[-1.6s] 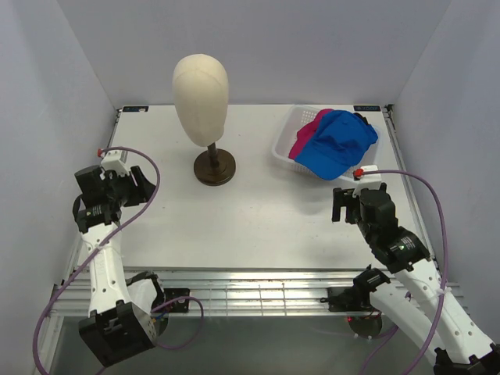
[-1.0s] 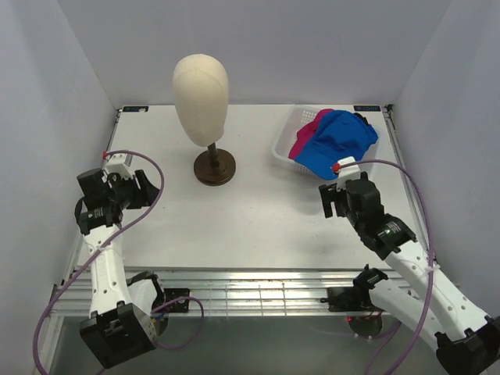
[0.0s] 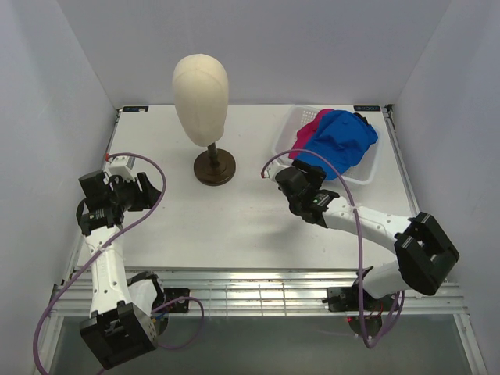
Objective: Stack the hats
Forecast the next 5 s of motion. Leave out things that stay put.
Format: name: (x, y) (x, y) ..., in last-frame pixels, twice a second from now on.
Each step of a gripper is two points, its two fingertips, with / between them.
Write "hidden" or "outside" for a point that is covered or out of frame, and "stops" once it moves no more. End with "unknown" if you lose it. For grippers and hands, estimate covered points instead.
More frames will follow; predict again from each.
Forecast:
blue cap: (336, 144) (336, 143) (328, 134) (287, 87) (246, 40) (196, 20) (177, 41) (199, 62) (197, 70) (196, 87) (201, 94)
robot's right gripper: (310, 181)/(319, 167) (314, 172)/(320, 162) (317, 164)/(317, 164) (352, 113)/(352, 113) (323, 19)/(323, 19) (216, 34)/(216, 34) (189, 71)/(189, 71) (208, 91)/(208, 91) (205, 98)/(205, 98) (202, 119)/(202, 119) (210, 128)/(210, 128)

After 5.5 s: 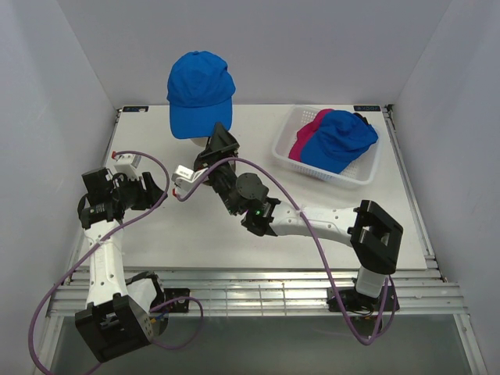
blue cap: (338, 141) (338, 141) (338, 141) (338, 141) (338, 139) (338, 134) (338, 130) (337, 130) (335, 138) (334, 143) (334, 142)
robot's left gripper: (152, 194)/(166, 194) (152, 194)/(166, 194) (153, 195)/(167, 195) (154, 195)/(168, 195) (154, 195)/(168, 196) (155, 195)/(168, 195) (155, 195)/(168, 195) (159, 172)/(169, 176) (163, 175)/(173, 180) stops
robot's right gripper: (210, 136)/(216, 122) (215, 153)/(227, 133) (291, 136)/(312, 120) (322, 152)/(345, 146) (323, 140)/(343, 133) (326, 136)/(340, 130) (334, 135)/(334, 135) (351, 103)/(351, 103) (334, 133)/(334, 133) (323, 137)/(334, 130) (356, 125)/(373, 129)

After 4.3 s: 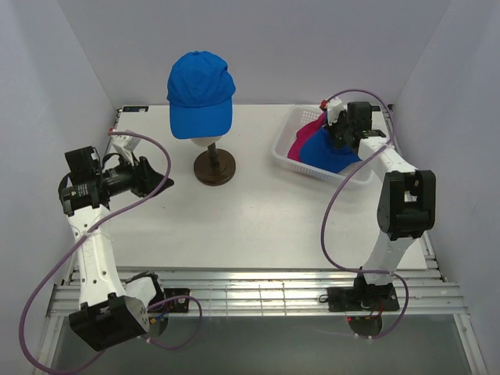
blue cap: (334, 143) (334, 142) (334, 141) (334, 141) (335, 141) (344, 137) (352, 123) (347, 87) (300, 79) (252, 72) (227, 69)
robot's left gripper: (164, 176)/(173, 180) (165, 177)/(173, 181) (167, 180)/(175, 184) (167, 181)/(175, 185) (167, 181)/(176, 185) (168, 182)/(176, 185) (168, 182)/(176, 185) (156, 153)/(166, 161) (163, 140)/(174, 161) (183, 128)/(187, 147) (188, 113)/(194, 128)
robot's right gripper: (329, 138)/(330, 138) (331, 127)/(350, 123) (356, 146)/(366, 157) (354, 141)/(361, 150) (359, 143)/(359, 143) (364, 132)/(364, 132) (369, 110)/(369, 110) (363, 65)/(363, 65) (334, 37)/(334, 37) (253, 28)/(253, 28) (224, 23)/(224, 23)

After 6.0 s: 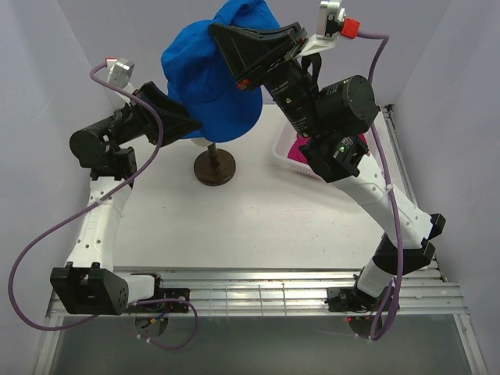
blue cap: (218, 70) (207, 78) (200, 83) (189, 69) (184, 64) (183, 64) (221, 86) (279, 119) (321, 148) (310, 82) (269, 39)
robot's left gripper: (203, 112)/(200, 122) (197, 125)/(197, 125) (198, 123)/(198, 123) (188, 103)/(188, 103) (184, 100)/(184, 100) (184, 101)/(184, 101) (186, 101)/(181, 104) (184, 100)/(180, 107) (185, 106)/(183, 111) (185, 106)/(184, 112) (168, 101)/(178, 110)
robot's right gripper: (212, 22)/(212, 22) (203, 37)/(203, 37) (215, 64)/(247, 46) (249, 140)/(275, 101) (192, 120)/(204, 97) (192, 98)/(202, 83) (201, 81)/(201, 81) (328, 42)/(328, 42) (346, 144)/(346, 144) (349, 86)/(349, 86) (280, 38)/(280, 38)

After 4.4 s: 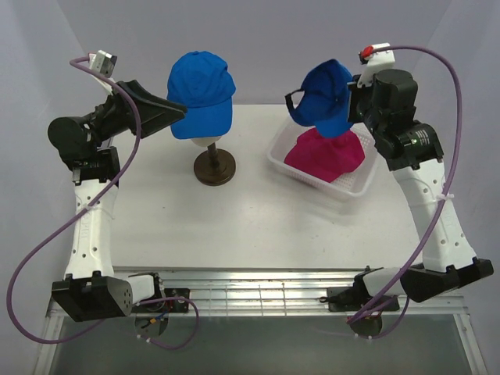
blue cap: (322, 97) (277, 41) (244, 35) (211, 30) (200, 47) (199, 63) (201, 61) (199, 71) (201, 79) (202, 87) (203, 93)
robot's left gripper: (185, 106)/(183, 111) (174, 103)/(180, 110) (163, 125)/(180, 136) (171, 145)/(184, 153) (174, 145)/(186, 153) (177, 141)/(186, 147) (180, 144)/(188, 150) (176, 151)/(186, 158) (172, 146)/(180, 152) (172, 142)/(180, 147) (173, 141)/(181, 146)
robot's right gripper: (349, 99)/(349, 99) (297, 42)/(297, 42) (241, 31)/(241, 31) (220, 38)/(220, 38) (201, 61)/(201, 61) (204, 74)/(204, 74) (208, 73)/(208, 73) (206, 89)/(206, 89) (208, 103)/(208, 103) (205, 115)/(205, 115) (205, 130)/(205, 120)

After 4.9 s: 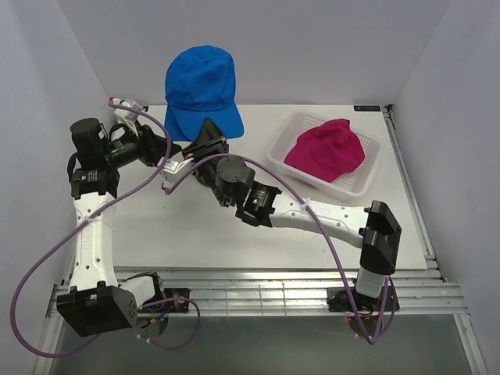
robot's left gripper: (173, 141)/(181, 146) (173, 143)/(181, 147) (174, 148)/(182, 153) (171, 150)/(181, 160) (164, 130)/(177, 142) (163, 124)/(176, 133) (163, 124)/(176, 133) (164, 124)/(177, 133) (165, 129)/(173, 133) (164, 132)/(171, 135) (162, 125)/(170, 129)
robot's right gripper: (205, 123)/(205, 119) (202, 143)/(202, 125) (188, 175)/(190, 144) (235, 125)/(252, 102) (261, 125)/(269, 122) (254, 119)/(253, 121) (239, 124)/(237, 126) (239, 125)/(238, 127) (236, 128)/(235, 129) stops

